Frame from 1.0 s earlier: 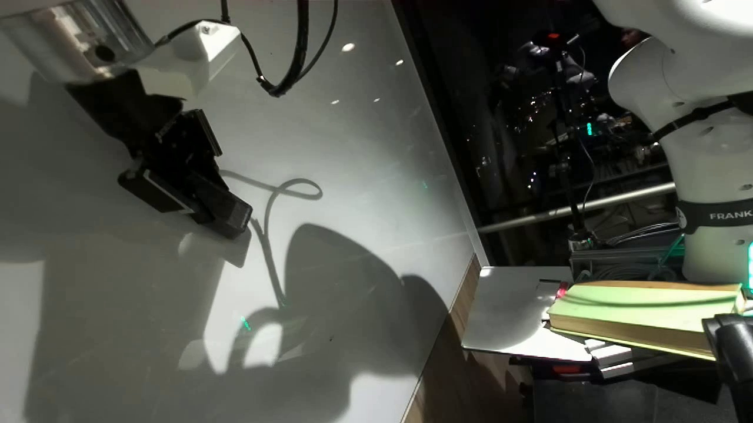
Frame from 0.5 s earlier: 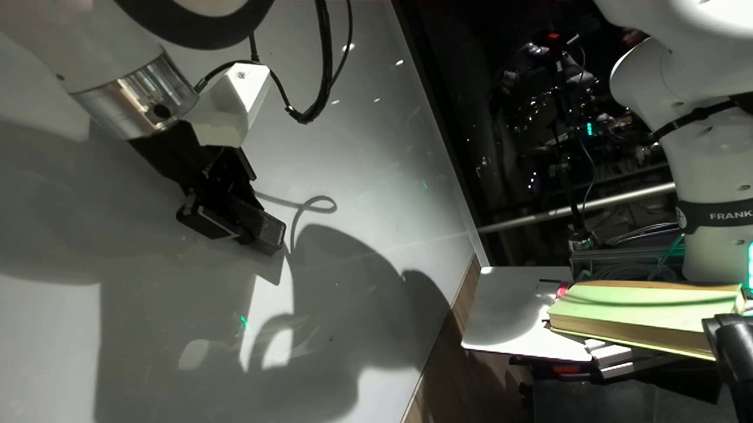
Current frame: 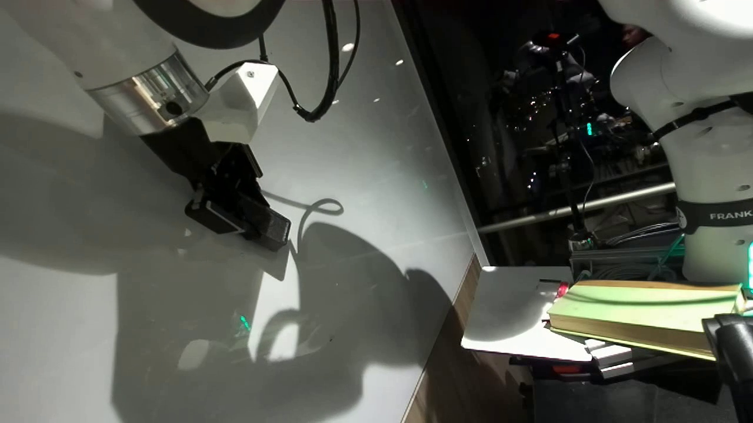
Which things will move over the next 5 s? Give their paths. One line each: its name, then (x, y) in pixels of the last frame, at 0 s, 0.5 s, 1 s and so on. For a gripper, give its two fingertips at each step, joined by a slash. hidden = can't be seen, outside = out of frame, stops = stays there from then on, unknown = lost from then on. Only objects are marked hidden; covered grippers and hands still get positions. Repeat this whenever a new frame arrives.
black whiteboard eraser: (256, 219) (224, 189) (191, 160) (165, 119) (157, 88) (200, 107) (282, 153) (388, 211) (474, 258) (507, 275) (483, 270)
gripper: (262, 209)/(254, 234) (229, 182)/(215, 206) (203, 161)/(183, 183) (171, 108)/(143, 125) (167, 87)/(136, 99) (200, 97)/(175, 108) (286, 148)/(274, 162) (387, 208)/(385, 226) (483, 257)/(487, 275) (510, 270)/(515, 287) (486, 262)/(488, 277)

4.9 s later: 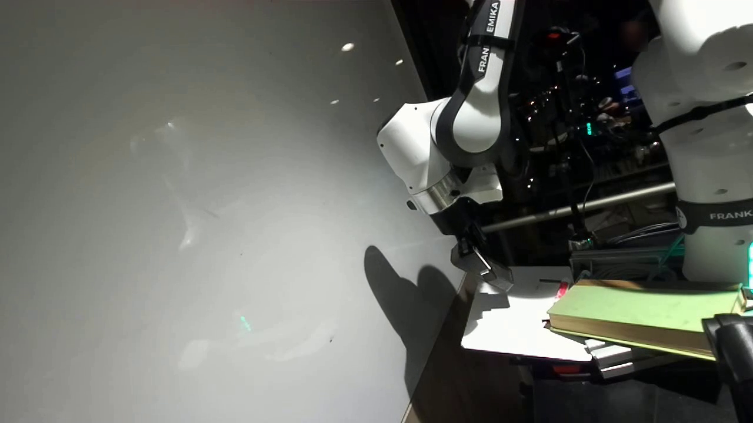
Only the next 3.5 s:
black whiteboard eraser: (484, 270) (480, 270) (492, 280) (492, 294) (495, 307) stops
gripper: (488, 263)/(491, 278) (483, 262)/(485, 277) (497, 275)/(499, 291) (497, 277)/(500, 298) (493, 272)/(496, 300) (476, 267)/(480, 294) (472, 230)/(482, 254) (475, 226)/(486, 250)

